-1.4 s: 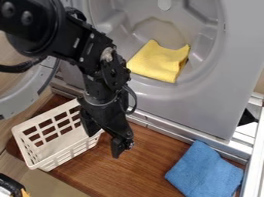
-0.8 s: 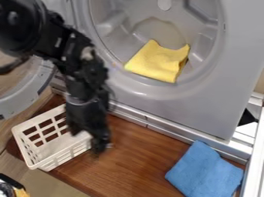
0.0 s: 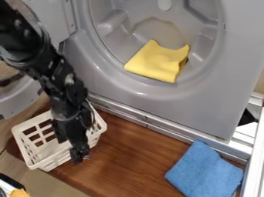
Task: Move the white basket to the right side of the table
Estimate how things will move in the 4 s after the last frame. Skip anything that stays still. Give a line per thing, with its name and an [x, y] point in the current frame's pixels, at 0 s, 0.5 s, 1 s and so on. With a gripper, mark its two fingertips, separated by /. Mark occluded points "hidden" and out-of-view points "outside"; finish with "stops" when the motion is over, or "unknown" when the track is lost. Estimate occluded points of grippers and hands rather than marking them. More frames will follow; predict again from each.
white plastic basket: [59, 135] [59, 135] [57, 135] [76, 141] [108, 151] [140, 161] [161, 166] [165, 165] [165, 165]
black robot gripper: [61, 143]/[75, 163] [62, 147]/[74, 162] [68, 150]/[76, 156] [91, 154]/[98, 157] [125, 158]/[134, 163] [159, 164]/[169, 171] [181, 174]/[193, 180] [180, 173]/[202, 184] [175, 172]/[208, 188]

